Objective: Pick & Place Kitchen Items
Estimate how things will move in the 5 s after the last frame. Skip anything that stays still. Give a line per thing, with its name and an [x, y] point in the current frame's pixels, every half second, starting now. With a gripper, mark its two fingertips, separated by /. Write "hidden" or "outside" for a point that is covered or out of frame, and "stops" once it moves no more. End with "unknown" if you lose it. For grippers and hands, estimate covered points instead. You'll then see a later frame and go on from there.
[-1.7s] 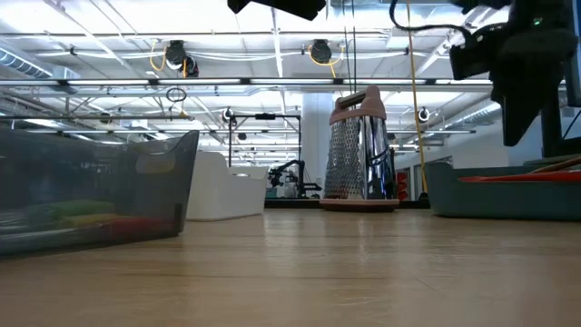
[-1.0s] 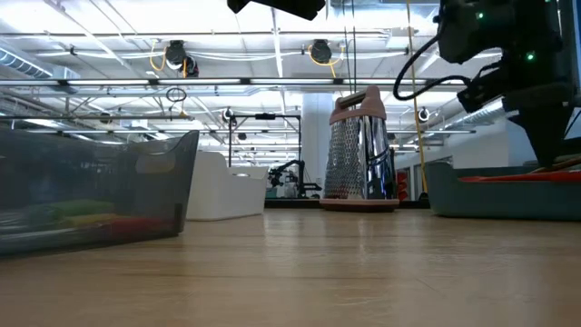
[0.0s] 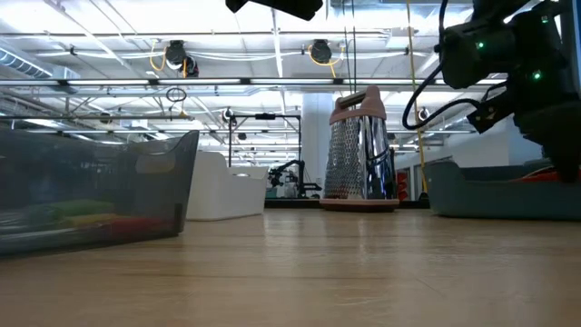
red long-handled utensil: [544, 179] [539, 156] [529, 148] [511, 162] [499, 172] [495, 176] [493, 179] [491, 181] [491, 183] [491, 186] [491, 188]
teal plastic basket: [514, 192] [514, 191] [507, 191] [491, 191] [482, 191] stops
wooden utensil: [565, 167] [564, 167] [557, 166] [543, 166] [535, 166] stops
robot's left gripper: [312, 15]/[317, 7] [312, 15]/[318, 7] [312, 15]/[318, 6] [309, 18]/[315, 10] [309, 18]/[314, 10] [308, 19]/[314, 10] [308, 19]/[314, 10] [308, 18]/[314, 10] [294, 6]/outside outside [164, 18]/[165, 13]
robot's right gripper: [577, 173]/[576, 171] [562, 131]/[561, 130] [552, 136]/[548, 135] [513, 152]/[510, 150] [512, 153]/[507, 148] [523, 165]/[516, 159] [512, 164]/[509, 158] [523, 175]/[518, 168] [502, 137]/[500, 135] [464, 96]/[464, 97] [451, 49]/[451, 50]

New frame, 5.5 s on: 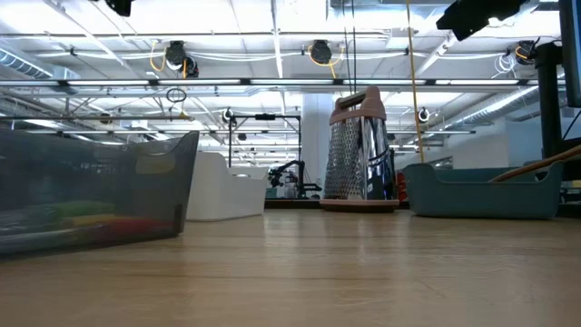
robot's left gripper: outside [161, 17]/[157, 12] [151, 22]/[146, 17] [141, 22]/[136, 18] [134, 29]/[130, 25] [129, 30]/[122, 26] [128, 45]/[119, 41] [131, 58]/[123, 54] stops
robot's right gripper: [437, 21]/[437, 21] [455, 21]/[455, 21] [473, 15]/[473, 15] [488, 2]/[488, 3] [488, 4]/[488, 5] [479, 18]/[479, 19] [473, 36]/[473, 36] [470, 40]/[469, 40] [465, 54]/[465, 54] [467, 82]/[466, 82] [467, 83]/[466, 84]

